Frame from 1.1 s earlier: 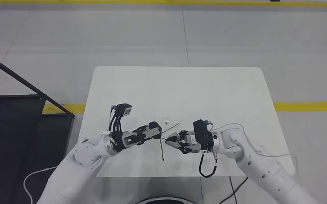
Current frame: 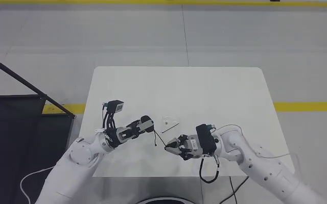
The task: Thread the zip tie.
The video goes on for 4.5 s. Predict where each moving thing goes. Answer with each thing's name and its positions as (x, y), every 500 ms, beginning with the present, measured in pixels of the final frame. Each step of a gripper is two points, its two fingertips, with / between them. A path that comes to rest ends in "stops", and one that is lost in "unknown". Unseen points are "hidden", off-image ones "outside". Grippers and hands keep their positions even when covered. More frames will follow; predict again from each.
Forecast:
black zip tie: (157, 137) (161, 137) (164, 137) (167, 137) (167, 138) (168, 134) (162, 119) (165, 114) (172, 119) (172, 122)
black rounded block: (147, 123) (147, 123) (147, 123) (147, 124) (149, 125) (146, 121) (136, 118) stops
robot's left gripper: (153, 121)/(153, 121) (154, 120)/(153, 120) (153, 120)/(153, 120) (153, 120)/(153, 120) (155, 122)/(155, 122) (152, 119)/(145, 126) (139, 114)/(129, 122) stops
robot's right gripper: (165, 149)/(165, 149) (172, 151)/(172, 151) (177, 149)/(177, 149) (179, 152)/(179, 151) (178, 154)/(178, 153) (175, 152)/(175, 151) (169, 131)/(169, 131) (172, 126)/(172, 126) (190, 128)/(190, 127) (187, 130)/(187, 129)

